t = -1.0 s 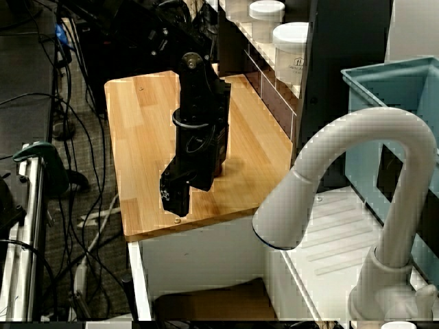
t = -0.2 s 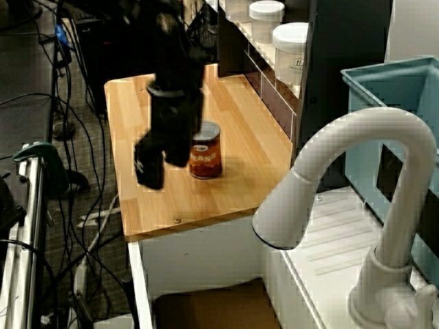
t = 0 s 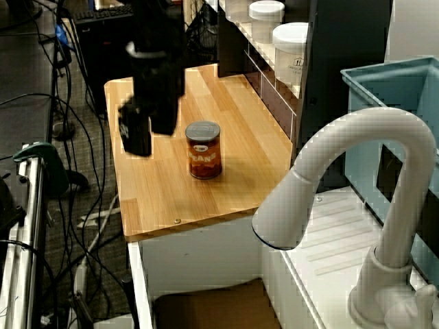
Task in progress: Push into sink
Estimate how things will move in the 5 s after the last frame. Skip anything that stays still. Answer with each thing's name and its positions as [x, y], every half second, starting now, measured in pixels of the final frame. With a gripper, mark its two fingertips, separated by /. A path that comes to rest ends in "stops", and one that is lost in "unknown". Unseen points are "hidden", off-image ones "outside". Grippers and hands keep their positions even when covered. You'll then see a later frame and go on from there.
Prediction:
orange can of beans: [204, 150] [204, 150] [204, 150] [204, 150] [204, 150] [204, 150] [204, 151] [204, 173] [205, 186] [229, 238] [252, 289]
black robot gripper: [139, 154]/[145, 151] [135, 99]/[140, 97] [149, 80]/[153, 78] [164, 94]/[168, 92] [176, 106]/[179, 104] [192, 121]/[195, 119] [203, 134]/[206, 132] [202, 151]/[206, 149] [201, 164]/[204, 162] [206, 182]/[210, 180] [211, 199]/[215, 197]

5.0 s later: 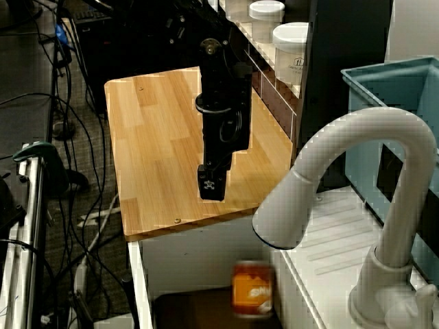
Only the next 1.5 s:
orange can of beans: [252, 289] [246, 317] [246, 322] [246, 324]
black robot gripper: [211, 199]/[215, 197] [210, 214]/[214, 212] [210, 217]/[214, 215] [210, 217]/[214, 215]

